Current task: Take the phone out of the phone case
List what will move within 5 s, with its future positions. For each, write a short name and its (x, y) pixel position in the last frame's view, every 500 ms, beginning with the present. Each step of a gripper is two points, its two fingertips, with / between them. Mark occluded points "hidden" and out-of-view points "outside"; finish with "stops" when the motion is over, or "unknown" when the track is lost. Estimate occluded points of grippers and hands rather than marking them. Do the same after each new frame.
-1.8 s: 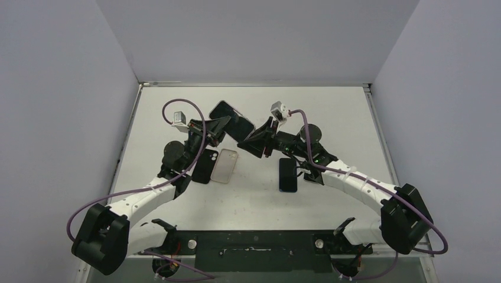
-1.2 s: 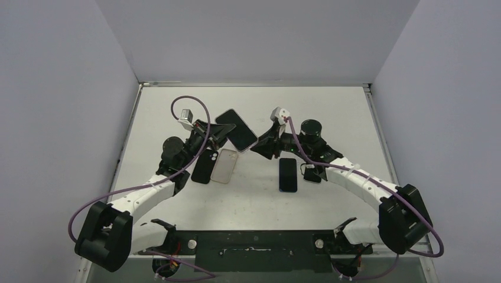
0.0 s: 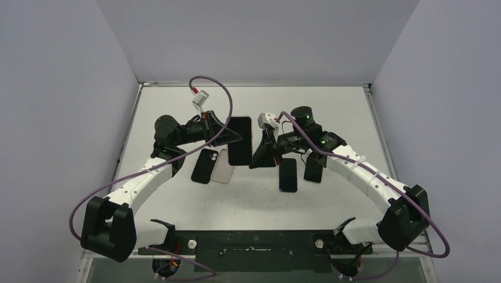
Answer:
black phone with pink rim: (240, 141) (240, 142) (241, 138) (238, 130) (237, 128) (237, 127) (238, 128) (238, 129) (238, 129) stops
clear phone case with white ring: (240, 141) (240, 142) (241, 138) (238, 130) (237, 128) (237, 127) (238, 128) (238, 129) (238, 129) stops
robot's left gripper: (242, 135)/(242, 136) (243, 135)/(242, 135) (244, 134)/(244, 134) (237, 124)/(238, 124) (236, 123)/(237, 123) (237, 121)/(237, 121) stops
robot's right gripper: (249, 165)/(249, 163) (248, 160)/(248, 158) (256, 142)/(261, 133) (260, 143)/(268, 139) (253, 142)/(257, 144) stops

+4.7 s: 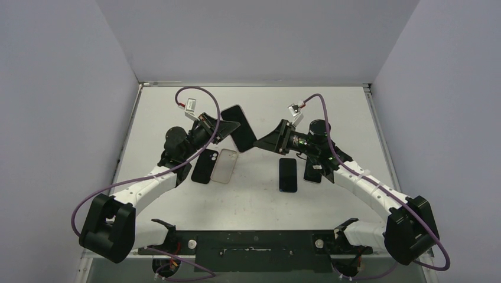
black phone with pink rim: (239, 128) (244, 126) (249, 125) (246, 125) (247, 123) (247, 126) (251, 140) (263, 169) (267, 175) stops
clear phone case with white ring: (239, 128) (244, 126) (249, 125) (246, 125) (247, 123) (243, 122) (239, 128) (237, 147) (240, 162) (244, 175) (241, 174)
robot's left gripper: (239, 123)/(239, 123) (244, 121)/(245, 121) (251, 121)/(251, 120) (244, 129)/(245, 127) (236, 133)/(237, 132) (243, 133)/(243, 133) (233, 127)/(234, 127) (230, 150)/(231, 149) (240, 175)/(241, 175) (238, 180)/(239, 180) (232, 176)/(239, 175)
robot's right gripper: (254, 143)/(257, 144) (254, 138)/(257, 140) (251, 136)/(252, 136) (250, 135)/(250, 135) (250, 133)/(250, 133) (248, 134)/(248, 135) (254, 143)/(255, 143) (263, 178)/(264, 179) (276, 180)/(278, 181) (269, 180)/(270, 181) (261, 177)/(273, 181)

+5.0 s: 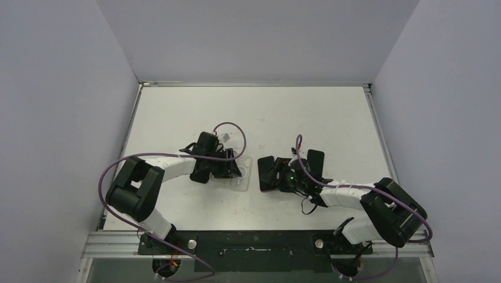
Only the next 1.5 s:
robot's left gripper: (232, 176)/(240, 175) (233, 173)/(244, 171) (214, 159)/(232, 158) (158, 152)/(184, 146)
robot's right gripper: (261, 176)/(274, 181) (265, 177)/(282, 181) (282, 152)/(305, 154) (334, 151)/(362, 157)

